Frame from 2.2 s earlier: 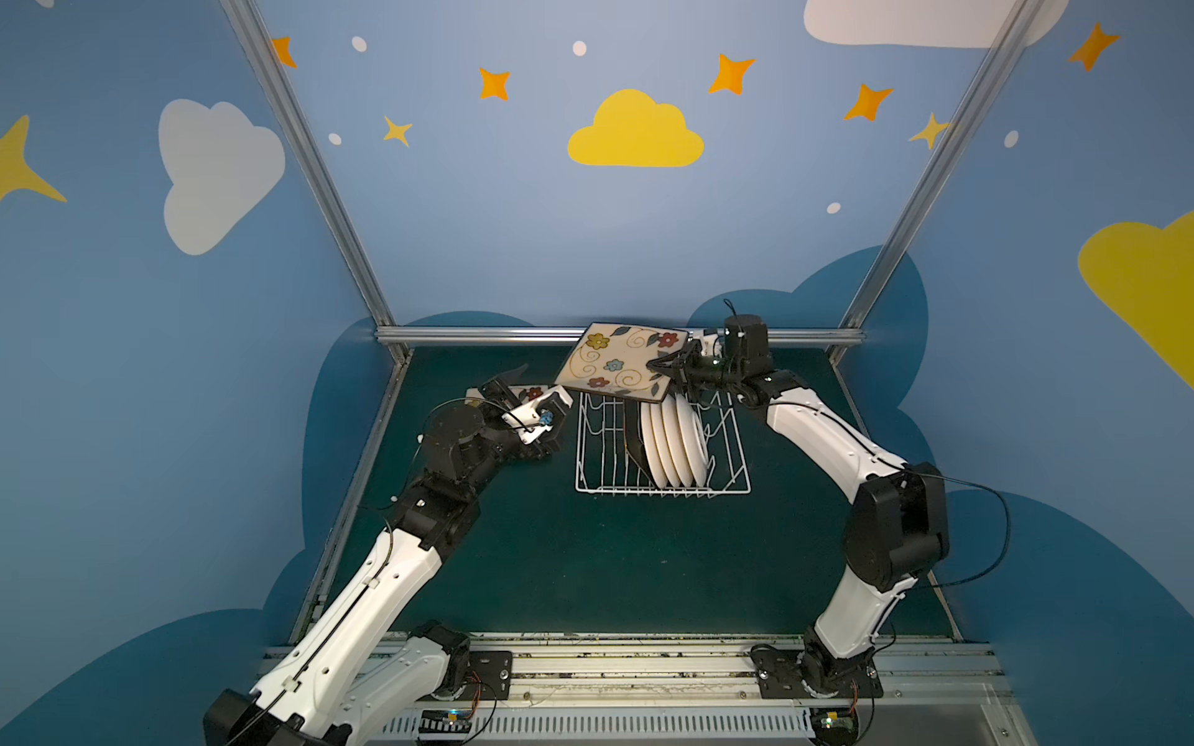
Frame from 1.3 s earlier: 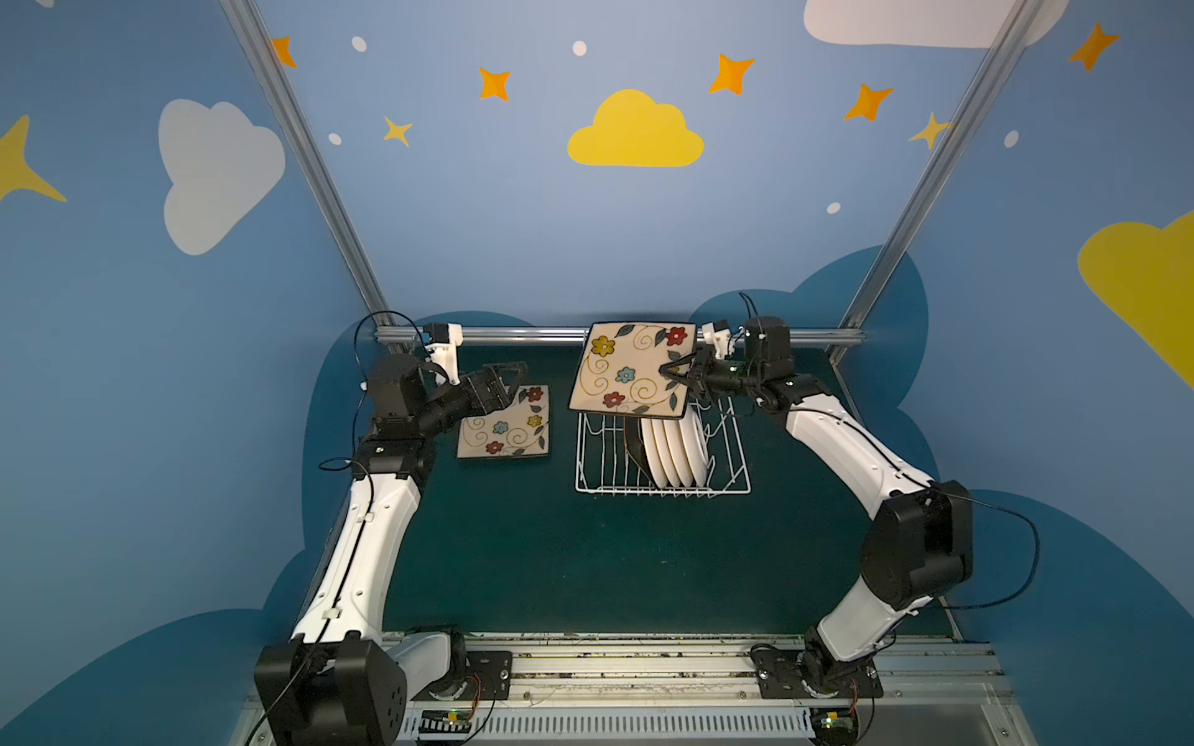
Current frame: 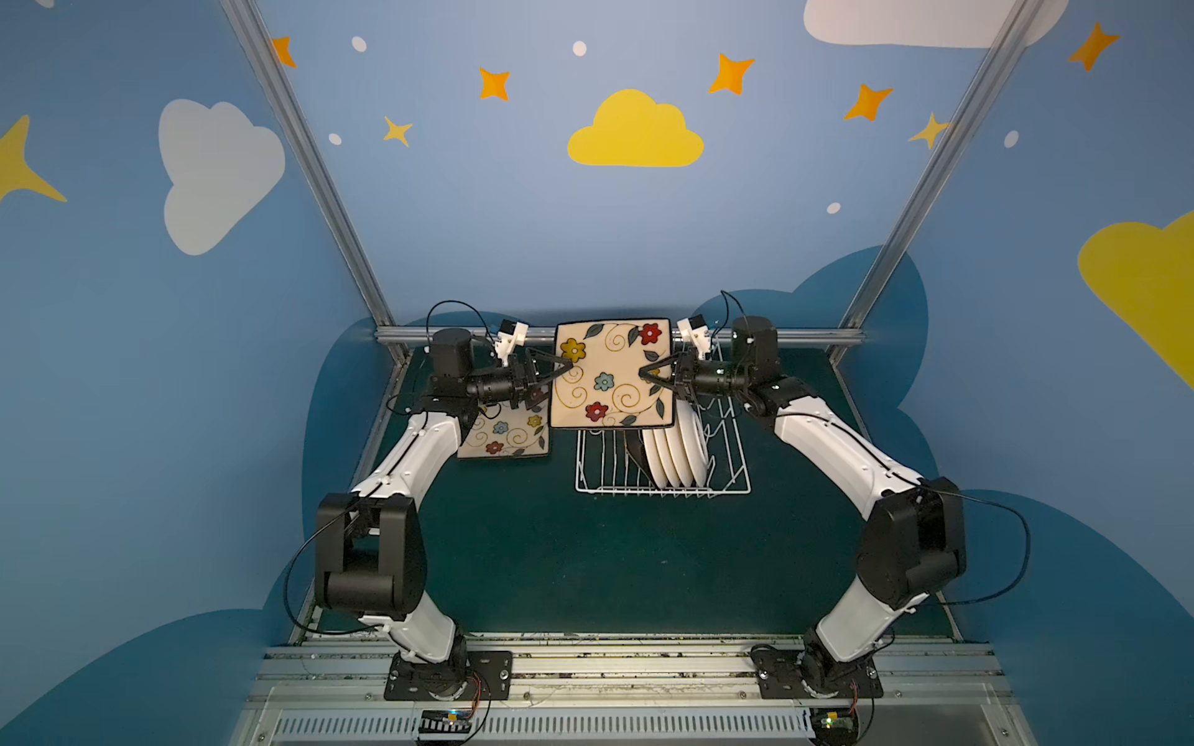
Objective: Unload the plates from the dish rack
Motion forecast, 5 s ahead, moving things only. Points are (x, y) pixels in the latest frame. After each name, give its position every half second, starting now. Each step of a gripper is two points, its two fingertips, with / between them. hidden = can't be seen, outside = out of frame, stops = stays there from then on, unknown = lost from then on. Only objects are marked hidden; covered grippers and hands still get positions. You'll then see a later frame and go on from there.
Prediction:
square floral plate: (614, 373) (609, 376) (607, 377) (606, 376) (604, 376) (596, 374) (559, 367) (508, 363) (502, 387) (498, 402) (498, 406)
robot's left gripper: (561, 376)/(571, 358) (576, 379)/(583, 366) (579, 382)/(584, 373) (579, 382)/(582, 376) (577, 381)/(578, 378) (574, 380)/(575, 378) (534, 367)/(536, 364) (478, 371)/(481, 369) (469, 400)/(473, 397) stops
robot's right gripper: (639, 372)/(641, 375) (635, 374)/(637, 376) (632, 375)/(633, 378) (630, 376)/(632, 379) (629, 375)/(630, 377) (627, 358)/(635, 374) (643, 362)/(661, 371) (644, 381)/(672, 375) (649, 391)/(681, 381) stops

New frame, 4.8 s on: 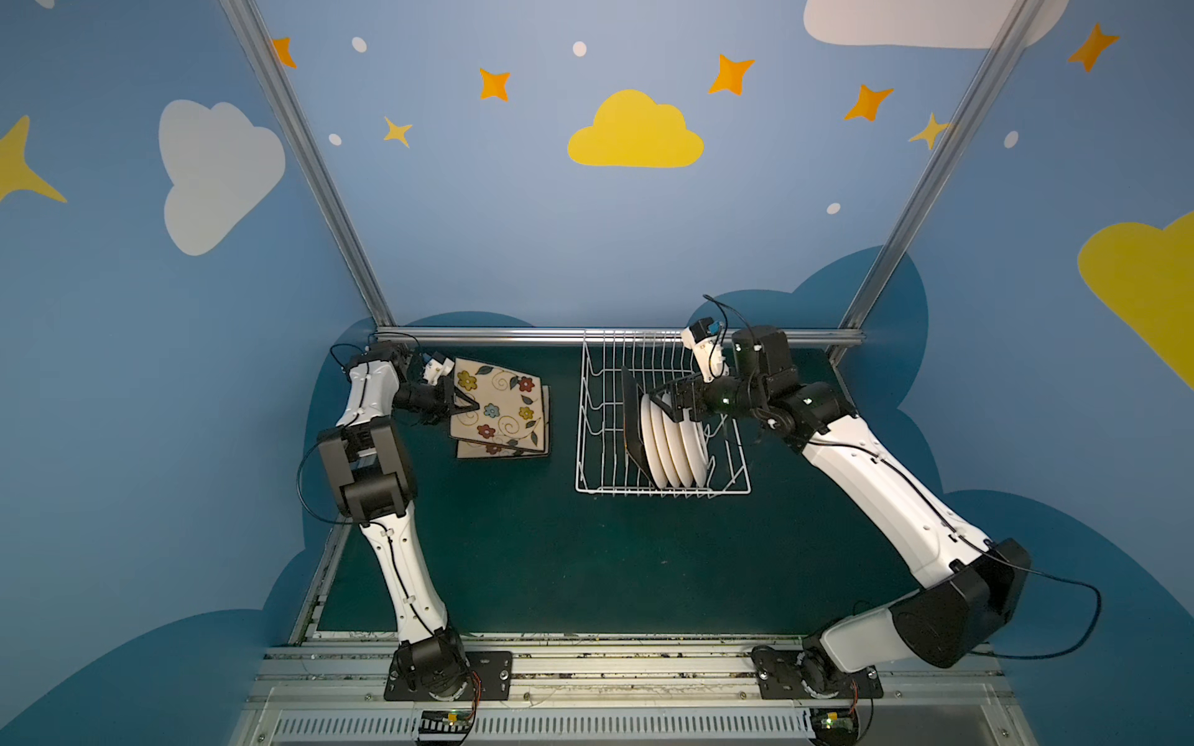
robot's left gripper: (471, 408)/(474, 406) (473, 412)/(476, 410) (476, 416)/(478, 414) (470, 417)/(478, 411) (461, 421)/(473, 411) (450, 418)/(469, 405) (432, 408)/(463, 390) (455, 359)/(490, 345) (513, 372)/(553, 369) (566, 404)/(601, 397) (604, 403)/(628, 398)
robot's right gripper: (650, 396)/(684, 384) (652, 399)/(685, 388) (651, 399)/(684, 388) (649, 401)/(682, 389) (645, 402)/(678, 390) (644, 401)/(677, 389) (646, 399)/(679, 386) (656, 400)/(691, 387) (669, 411)/(705, 397) (676, 442)/(710, 428) (691, 449)/(727, 436)

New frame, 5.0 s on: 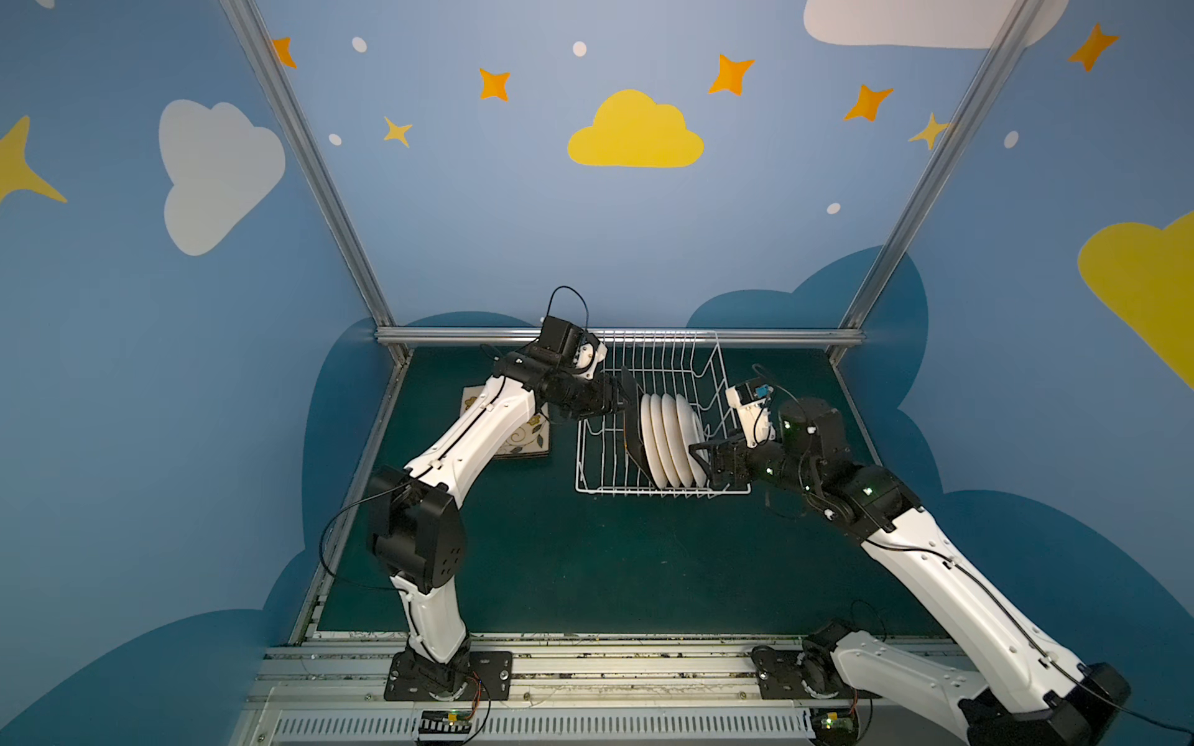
robot's left gripper: (603, 403)/(628, 398) (616, 410)/(632, 408) (618, 410)/(632, 408) (625, 413)/(636, 411) (631, 412)/(637, 411) (631, 417)/(641, 415) (632, 417)/(638, 415) (632, 416)/(637, 414) (630, 410)/(634, 408) (625, 402)/(629, 401) (622, 398)/(626, 397)

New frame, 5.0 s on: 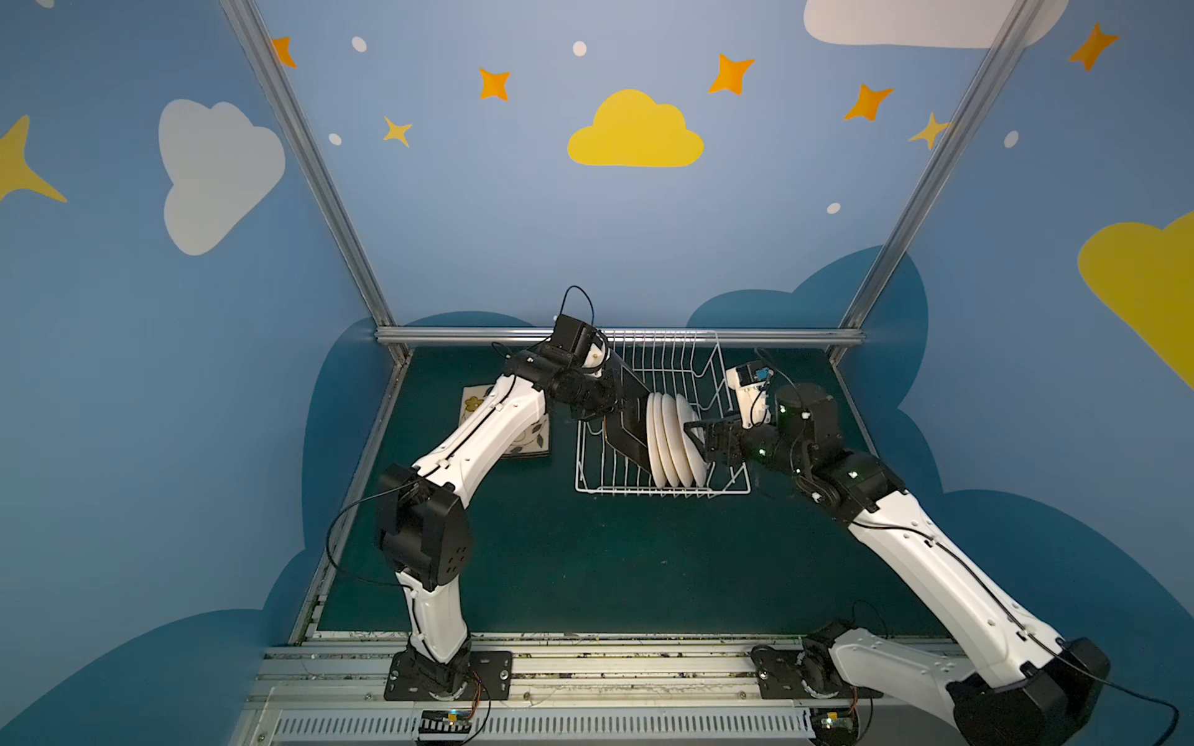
square black plate: (627, 414) (614, 398) (602, 388) (591, 364) (597, 363) (603, 361) (604, 373) (611, 381) (619, 382) (624, 382) (634, 375)
robot's left gripper: (622, 399)/(626, 397) (606, 383)/(610, 382) (595, 382)/(600, 381) (577, 354)/(581, 355) (574, 381)/(578, 384) (581, 374)/(584, 379) (586, 385)/(587, 390) (594, 383)/(596, 387) (598, 393)/(599, 398) (595, 373)/(608, 410) (545, 351)/(587, 391)
robot's right gripper: (687, 427)/(723, 417) (683, 425)/(719, 416) (681, 421)/(716, 413) (674, 399)/(708, 398) (677, 372)/(705, 385) (657, 357)/(680, 380) (645, 355)/(665, 380) (629, 372)/(643, 389) (635, 391)/(639, 397) (642, 394)/(644, 398) (672, 381)/(674, 385)

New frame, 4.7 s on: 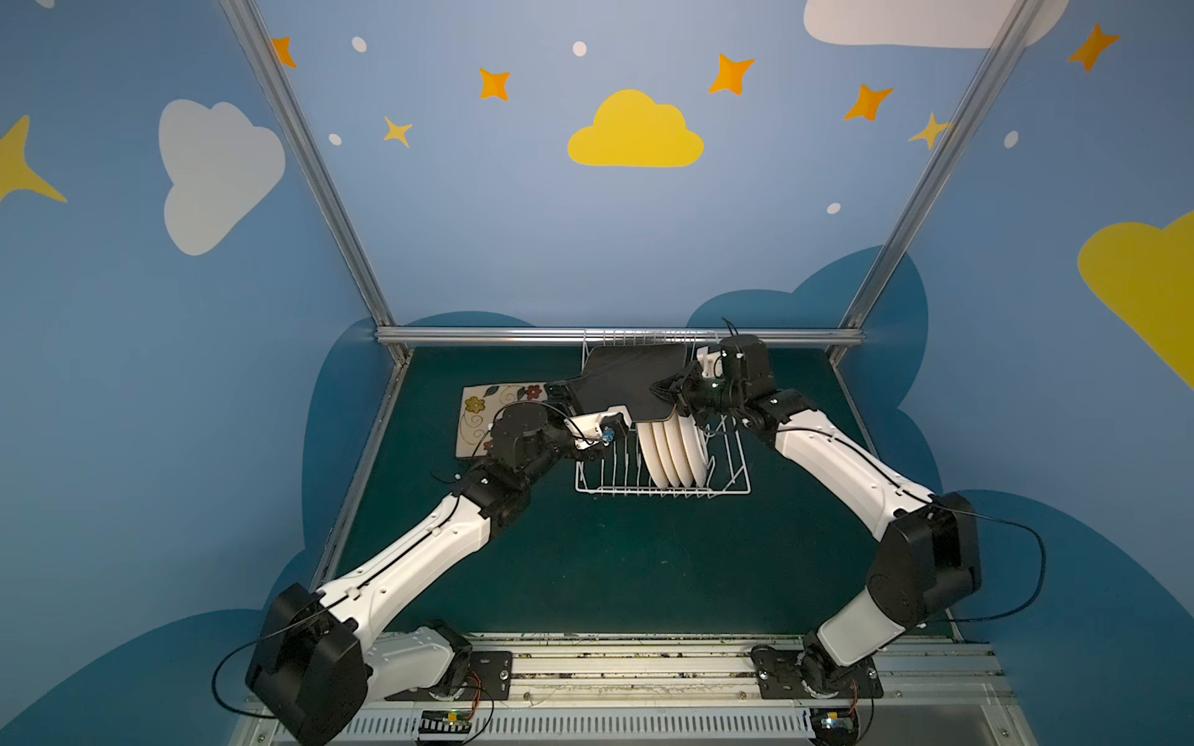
square black plate: (627, 382) (641, 368) (632, 363) (620, 361) (612, 363) (611, 367) (609, 370) (592, 368) (553, 360) (518, 366) (509, 393)
robot's left gripper: (586, 368)/(610, 413) (496, 344)/(545, 362) (533, 371)/(556, 361) (575, 382)/(588, 368) (590, 383)/(598, 371) (593, 385)/(597, 380) (590, 390)/(592, 387) (575, 390)/(577, 385) (534, 369)/(537, 365) (497, 386)/(503, 384) (478, 415)/(484, 413)
robot's right gripper: (652, 386)/(654, 390) (672, 375)/(674, 378) (659, 365)/(660, 367) (647, 368)/(648, 371) (635, 366)/(636, 368) (635, 368)/(636, 371) (633, 374)/(634, 376) (624, 365)/(635, 379) (639, 372)/(660, 380) (647, 393)/(673, 394) (650, 394)/(677, 395)

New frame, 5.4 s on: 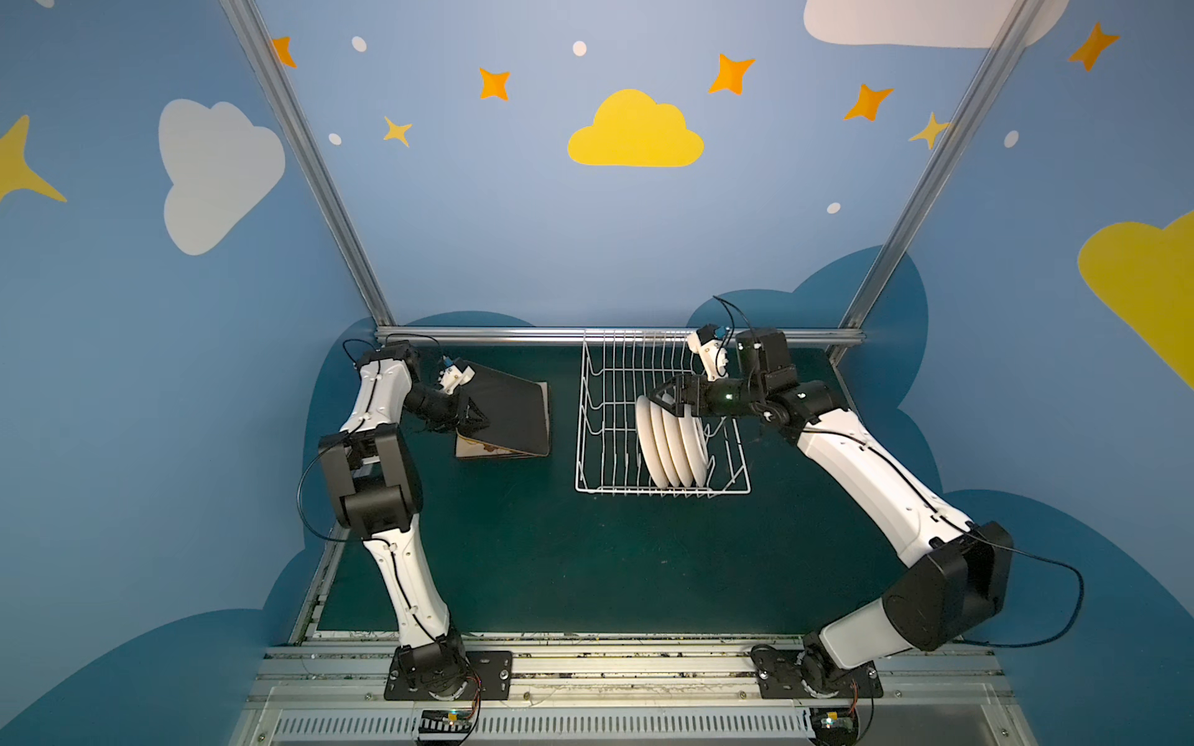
robot's left gripper: (478, 425)/(484, 422) (477, 419)/(483, 418) (479, 422)/(485, 420) (464, 432)/(478, 427) (454, 431)/(477, 423) (430, 423)/(465, 414) (430, 381)/(472, 370) (476, 369)/(519, 369) (530, 385)/(571, 393) (586, 415)/(616, 415) (611, 427)/(633, 424)
robot's right gripper: (650, 397)/(678, 397) (650, 393)/(678, 394) (647, 396)/(676, 396) (643, 399)/(671, 399) (639, 400)/(668, 400) (640, 402)/(670, 402) (660, 421)/(692, 418) (676, 439)/(711, 431) (683, 443)/(718, 433) (688, 445)/(725, 436) (695, 444)/(733, 436)

